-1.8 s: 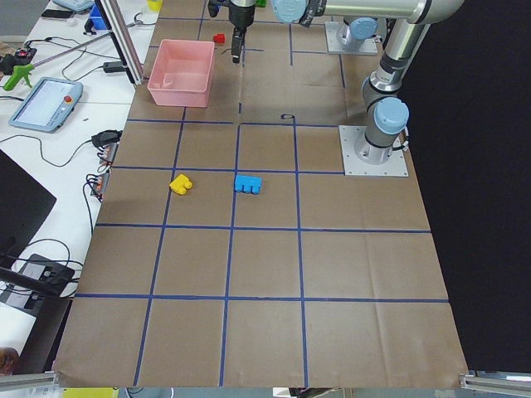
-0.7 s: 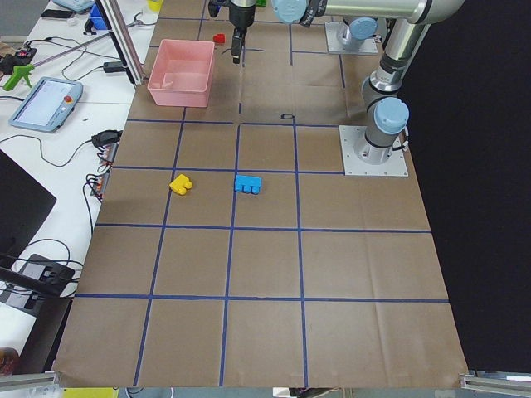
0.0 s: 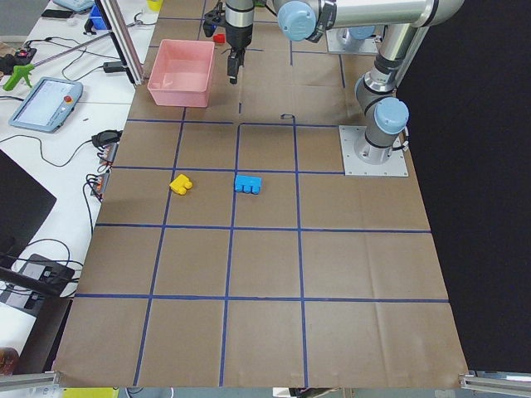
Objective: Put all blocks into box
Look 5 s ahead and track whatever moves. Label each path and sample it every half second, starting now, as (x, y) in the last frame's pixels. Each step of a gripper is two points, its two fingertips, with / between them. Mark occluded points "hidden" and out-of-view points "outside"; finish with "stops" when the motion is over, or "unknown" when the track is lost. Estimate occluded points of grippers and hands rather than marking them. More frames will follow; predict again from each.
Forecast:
blue block: (247, 184) (247, 184) (247, 184) (247, 184) (247, 184) (247, 184) (247, 184) (247, 184) (247, 184) (246, 184) (232, 169)
robot's left gripper: (234, 81)/(239, 64) (250, 130)/(258, 110) (262, 167)/(270, 144) (249, 179)/(255, 157) (235, 184)/(241, 163) (239, 191)/(245, 171) (245, 191)/(250, 171) (245, 192)/(250, 173) (244, 193)/(250, 175) (243, 192)/(247, 179) (235, 190)/(240, 178)
robot's right gripper: outside outside outside outside outside outside (259, 1)/outside (260, 4)/outside (260, 4)/outside (261, 3)/outside outside

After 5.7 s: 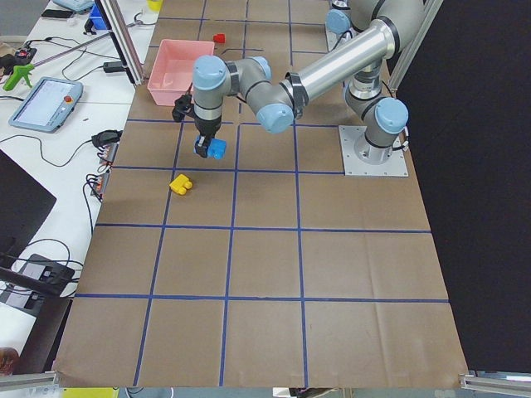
blue block: (212, 148) (197, 110) (182, 72) (180, 69) (186, 84) hidden hidden hidden hidden hidden hidden
green block: hidden hidden hidden hidden hidden hidden hidden (185, 15) (181, 30) (177, 43) (176, 53)
robot's left gripper: (199, 146)/(205, 133) (181, 98)/(184, 86) (175, 68)/(176, 58) (181, 72)/(182, 62) (176, 71)/(177, 56) (162, 83)/(165, 67) (163, 134)/(169, 115) (167, 167)/(171, 145) (160, 166)/(162, 144) (167, 168)/(152, 150) (174, 176)/(157, 160)
robot's right gripper: outside outside outside outside outside outside outside (181, 15)/(188, 8) (172, 36)/(179, 29) (173, 44)/(180, 36) (172, 40)/(182, 29)

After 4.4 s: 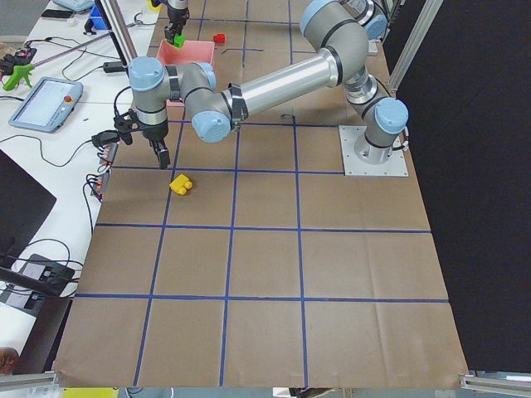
yellow block: (181, 184) (181, 184) (181, 184) (181, 184) (181, 184) (181, 184) (181, 184) (180, 184) (180, 180) (180, 164) (179, 148)
green block: (178, 41) (177, 51) (176, 60) (175, 67) (175, 67) (175, 67) (175, 67) (175, 67) (175, 67) hidden hidden
robot's left gripper: (165, 168)/(154, 148) (171, 174)/(154, 158) (182, 180)/(164, 165) (191, 188)/(174, 174) (193, 191)/(177, 178) (190, 193)/(174, 179) (190, 194)/(174, 180) (188, 191)/(175, 180) (187, 189)/(176, 180) (183, 182)/(171, 171) (188, 161)/(175, 151)
robot's right gripper: (173, 43)/(180, 36) (172, 42)/(182, 32) (173, 31)/(184, 20) (184, 12)/outside (191, 4)/outside outside (222, 7)/outside (233, 22)/(235, 11) (228, 29)/(229, 18) (222, 34)/(223, 23) (220, 40)/(221, 29)

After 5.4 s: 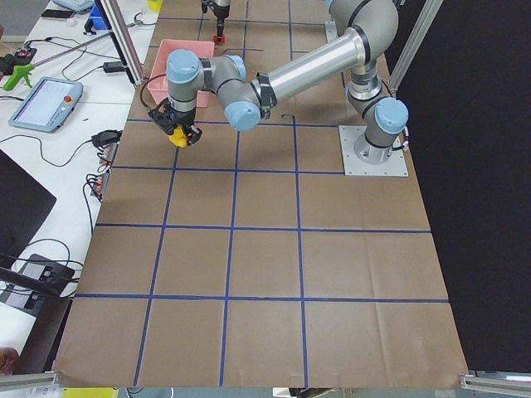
yellow block: (179, 137) (178, 94) (176, 73) (176, 67) (180, 72) (183, 77) stops
red block: (219, 38) hidden hidden hidden hidden hidden hidden (169, 36) (172, 43) (184, 54) (197, 64)
robot's left gripper: (188, 138)/(177, 127) (186, 98)/(179, 85) (180, 77)/(178, 65) (180, 77)/(179, 66) (180, 80)/(179, 67) (174, 72)/(171, 56) (173, 84)/(169, 66) (195, 106)/(191, 87) (218, 111)/(215, 92) (228, 92)/(226, 75) (247, 85)/(243, 70)
robot's right gripper: (220, 42)/(222, 31) (222, 42)/(223, 33) (224, 43)/(224, 38) (222, 36)/(222, 32) (215, 18)/(215, 14) (204, 9)/(205, 5) (185, 18)/(187, 14) (174, 39)/(176, 35) (176, 49)/(178, 45) (185, 55)/(187, 50) (183, 45)/(188, 33)

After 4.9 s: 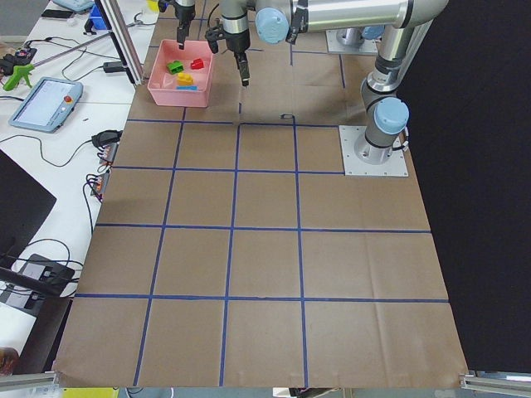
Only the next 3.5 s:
robot's left gripper: (244, 86)/(239, 70) (249, 77)/(249, 61) (256, 69)/(255, 54) (259, 66)/(262, 50) (256, 68)/(262, 51) (250, 72)/(255, 55) (247, 71)/(251, 55) (247, 70)/(251, 53)
robot's right gripper: (183, 51)/(188, 39) (191, 21)/(196, 10) outside outside outside outside outside outside

